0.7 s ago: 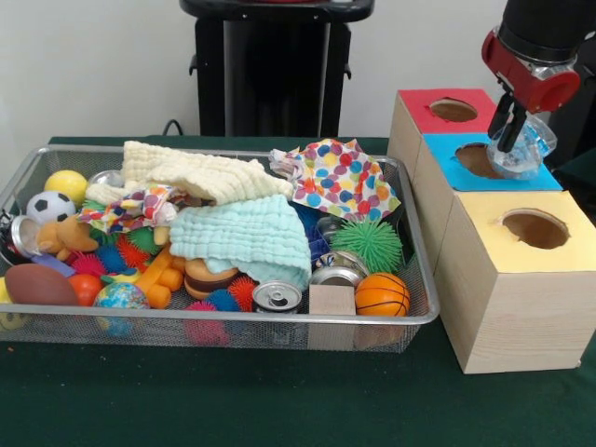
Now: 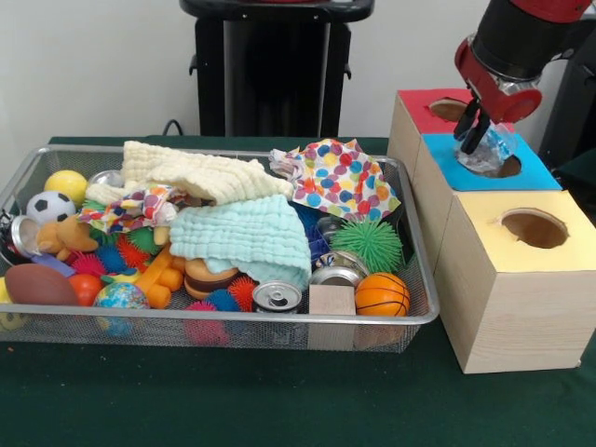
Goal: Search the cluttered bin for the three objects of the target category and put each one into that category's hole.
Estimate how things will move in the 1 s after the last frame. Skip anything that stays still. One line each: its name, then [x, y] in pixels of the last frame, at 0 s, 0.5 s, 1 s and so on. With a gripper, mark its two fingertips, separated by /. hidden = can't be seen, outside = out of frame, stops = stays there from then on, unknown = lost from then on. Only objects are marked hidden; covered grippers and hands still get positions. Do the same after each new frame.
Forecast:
gripper: [458, 143]/[456, 139] [452, 150]/[437, 126] [448, 152]/[433, 128]

